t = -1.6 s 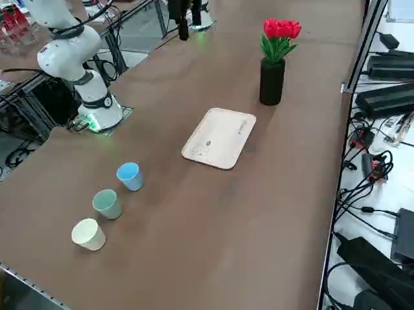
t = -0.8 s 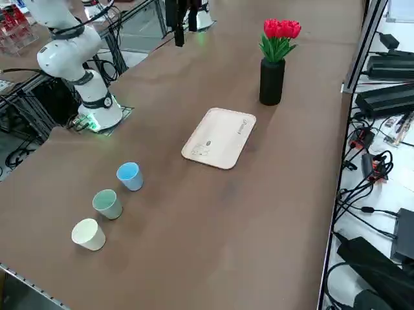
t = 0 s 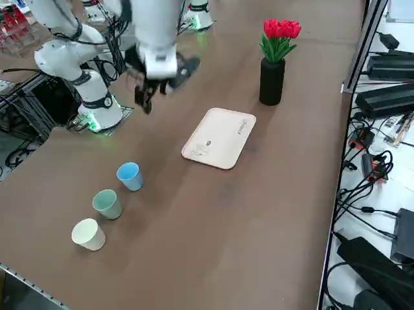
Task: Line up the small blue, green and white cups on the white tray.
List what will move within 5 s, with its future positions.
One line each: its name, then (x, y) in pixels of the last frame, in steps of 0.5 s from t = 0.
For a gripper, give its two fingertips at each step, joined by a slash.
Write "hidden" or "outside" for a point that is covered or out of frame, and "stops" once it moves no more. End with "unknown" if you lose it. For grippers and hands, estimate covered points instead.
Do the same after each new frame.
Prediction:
small blue cup: (130, 176) (130, 176) (130, 176) (130, 176) (131, 177) (131, 177) (155, 152) (183, 126) (202, 118) (222, 110) (228, 110)
gripper: (147, 112)/(164, 94) (135, 158)/(151, 140) (130, 168)/(146, 150) (131, 172)/(146, 156) (135, 170)/(140, 165) (136, 169)/(137, 168) (147, 152)/(148, 151) (196, 112)/(196, 111) (226, 100)/(226, 99) (230, 101)/(231, 101) (233, 104)/(233, 104)

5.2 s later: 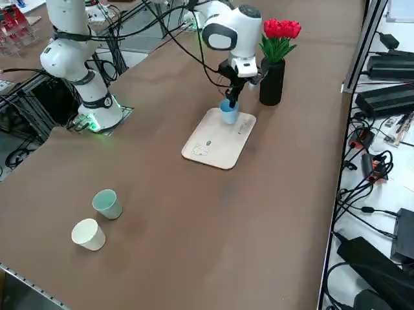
small green cup: (107, 204) (107, 204) (107, 204) (107, 204) (107, 204) (107, 204) (107, 204) (107, 204) (107, 204) (106, 203) (125, 187)
gripper: (233, 106)/(234, 105) (234, 110)/(240, 104) (233, 94)/(248, 83) (200, 96)/(222, 88) (152, 133)/(182, 133) (97, 169)/(126, 177) (94, 187)/(119, 197) (103, 194)/(127, 203) (99, 198)/(122, 207) (110, 204)/(119, 208) (119, 202)/(119, 202)

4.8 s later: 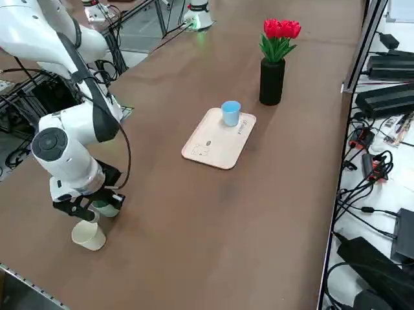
small green cup: (105, 203) (145, 172) (185, 141) (212, 126) (222, 127) stops
gripper: (115, 206)/(116, 206) (132, 183)/(132, 183) (196, 133)/(197, 133) (224, 126)/(224, 126) (232, 127)/(233, 127) (231, 129)/(232, 129) (227, 128)/(235, 129) (220, 113)/(244, 114) (191, 109)/(218, 114) (126, 167)/(155, 176) (84, 212)/(112, 218)

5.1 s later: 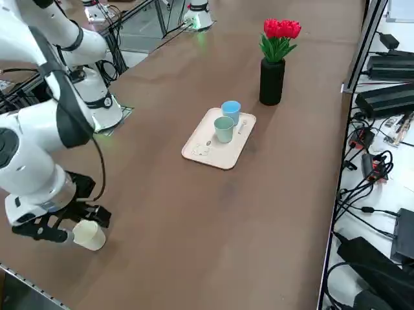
small white cup: (89, 234) (88, 234) (88, 234) (95, 226) (125, 192) (158, 165) (196, 146) (213, 139) (212, 144) stops
gripper: (78, 219)/(107, 224) (81, 230)/(109, 235) (87, 235)/(103, 238) (99, 236)/(100, 236) (120, 204)/(121, 204) (181, 150)/(182, 151) (220, 137)/(221, 137) (223, 140)/(224, 140) (221, 144)/(222, 144) (219, 149)/(220, 149) (212, 145)/(230, 148)

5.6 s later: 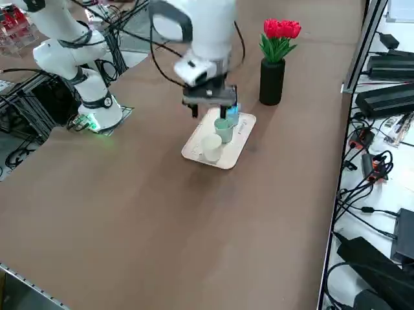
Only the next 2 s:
gripper: (195, 116)/(223, 117) (181, 108)/(209, 98) (182, 97)/(204, 80) (189, 71)/(206, 54) (191, 60)/(204, 45)

